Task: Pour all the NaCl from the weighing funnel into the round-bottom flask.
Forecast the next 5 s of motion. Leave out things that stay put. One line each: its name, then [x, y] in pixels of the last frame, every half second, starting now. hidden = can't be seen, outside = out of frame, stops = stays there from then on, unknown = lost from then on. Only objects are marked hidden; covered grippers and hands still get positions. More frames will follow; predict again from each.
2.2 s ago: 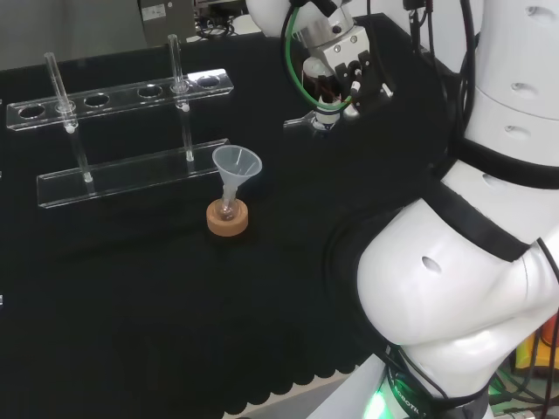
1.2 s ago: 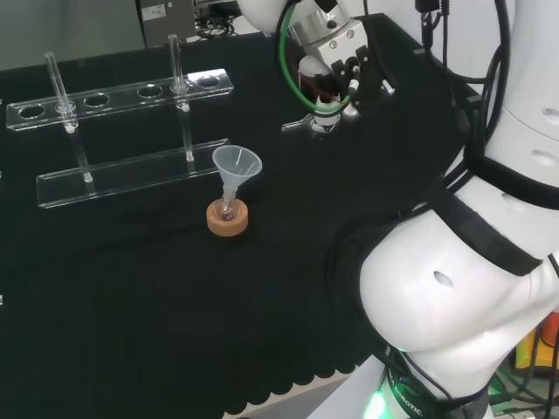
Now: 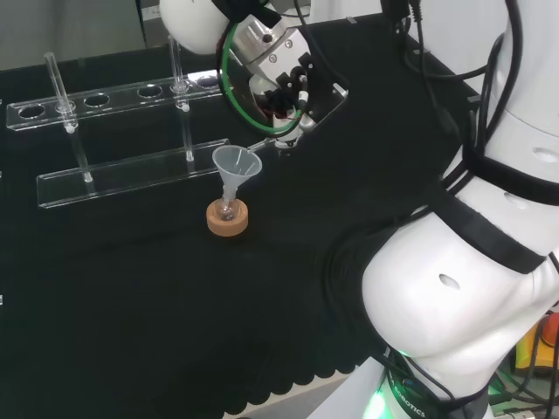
glass weighing funnel: [273, 139] [267, 138] [262, 138] [259, 138] [258, 138] [257, 138] stops
robot's hand: [291, 142] [282, 140] [278, 138] [275, 136] [274, 135] [273, 133] [272, 130] stops

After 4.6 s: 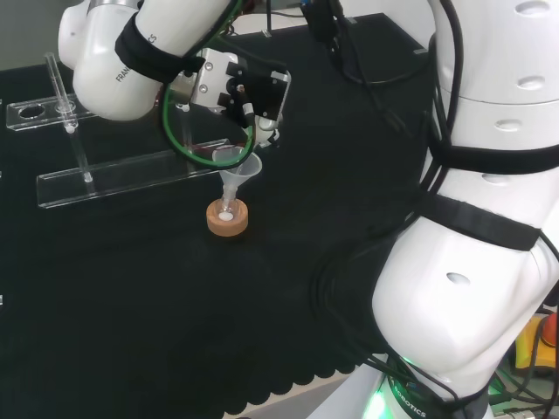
robot's hand: [274, 127] [270, 126] [267, 124] [267, 124] [267, 124] [263, 122] [261, 123] [261, 122] [260, 121] [262, 121] [267, 117]

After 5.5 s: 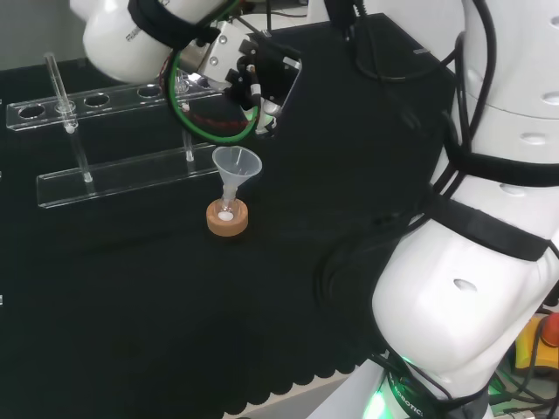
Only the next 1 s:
glass weighing funnel: [254, 125] [260, 123] [266, 122]
robot's hand: [271, 118] [274, 120] [283, 119]

